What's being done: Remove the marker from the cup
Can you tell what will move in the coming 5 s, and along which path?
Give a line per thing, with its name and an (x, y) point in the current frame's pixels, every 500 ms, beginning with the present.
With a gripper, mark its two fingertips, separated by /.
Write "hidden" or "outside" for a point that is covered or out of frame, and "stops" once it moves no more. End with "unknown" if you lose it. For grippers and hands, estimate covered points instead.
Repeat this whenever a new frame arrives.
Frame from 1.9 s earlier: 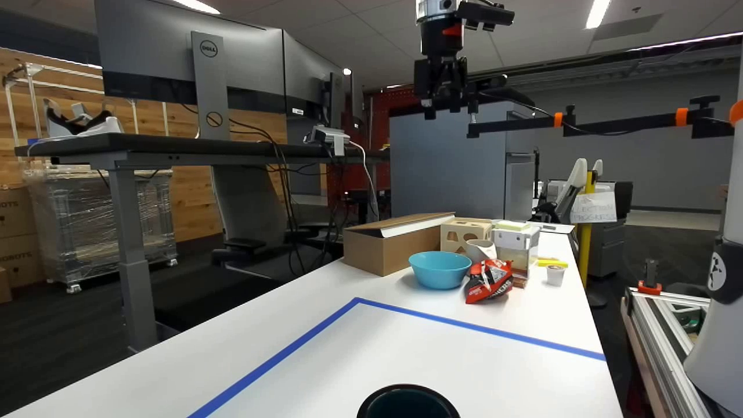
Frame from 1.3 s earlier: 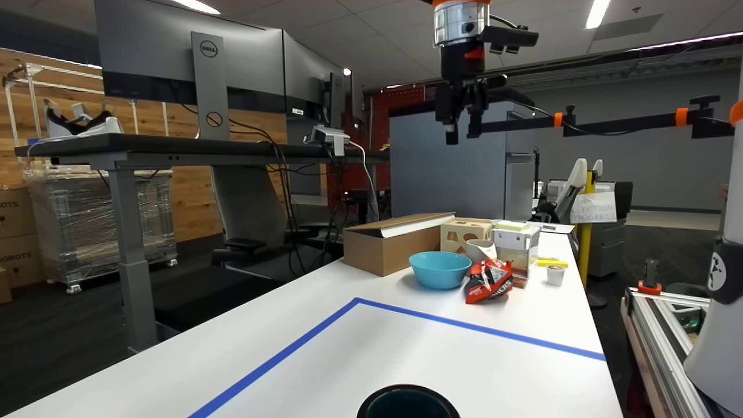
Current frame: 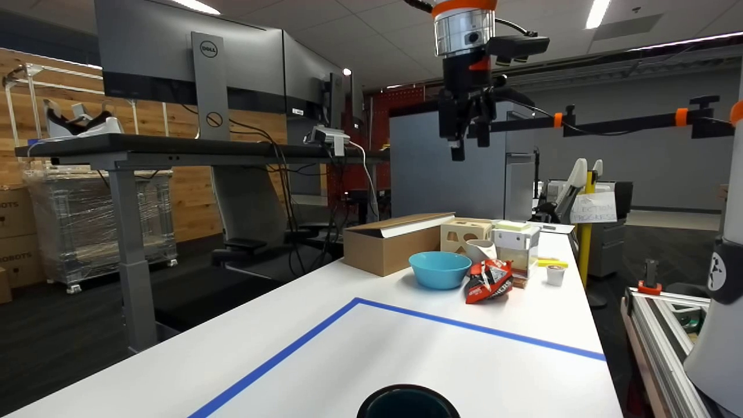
gripper: (483, 147)/(460, 161) (468, 166)/(446, 175) (439, 217)/(420, 229) (442, 260)/(423, 285) (437, 263)/(411, 284) (439, 301)/(410, 327) (430, 345)/(403, 388) (415, 376)/outside (403, 393)/outside (400, 402)/outside (399, 411)/outside

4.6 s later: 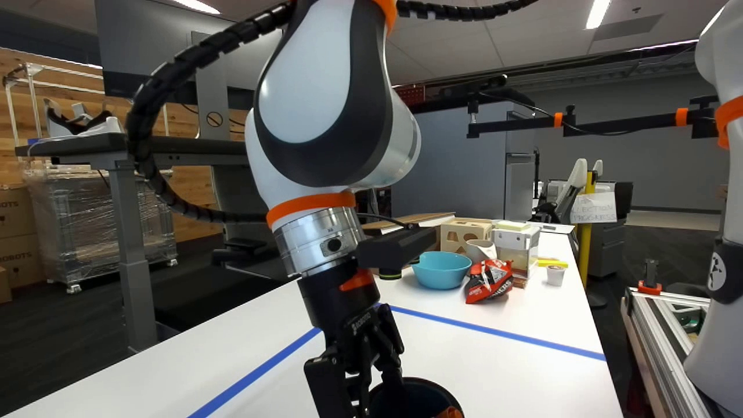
marker with orange cap: (446, 416) (442, 415) (441, 415) (441, 415) (441, 415) (441, 415) (441, 415) (441, 415) (441, 415) (433, 414) (416, 414)
dark teal cup: (412, 406) (410, 406) (410, 405) (410, 405) (410, 405) (410, 405) (410, 405) (410, 405) (410, 405) (406, 405) (396, 406)
gripper: (400, 404)/outside (399, 410)/outside (389, 408)/outside (387, 379)/outside (400, 354)/(381, 389) (414, 365)/(399, 400) (430, 392)/outside (430, 402)/outside (424, 406)/outside outside outside

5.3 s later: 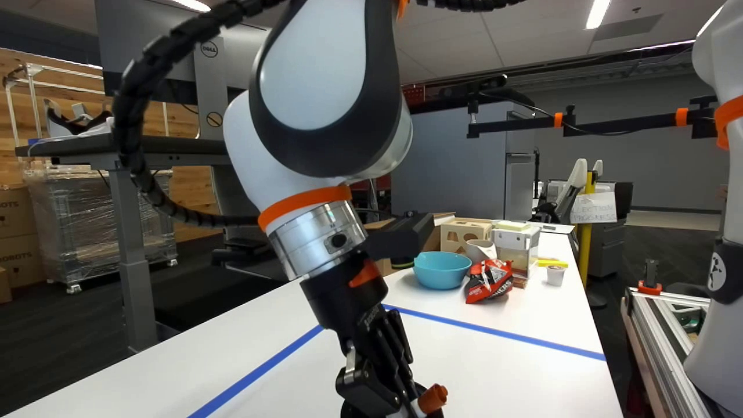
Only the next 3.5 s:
marker with orange cap: (406, 413) (398, 339) (391, 307) (387, 338) (383, 367) (384, 377) (388, 372) (389, 372)
gripper: outside (412, 343)/(410, 352) (398, 289)/(395, 295) (397, 329)/(394, 336) (391, 371)/(388, 380) (387, 374)/(377, 404) (397, 320)/(381, 356) (429, 289)/(411, 321)

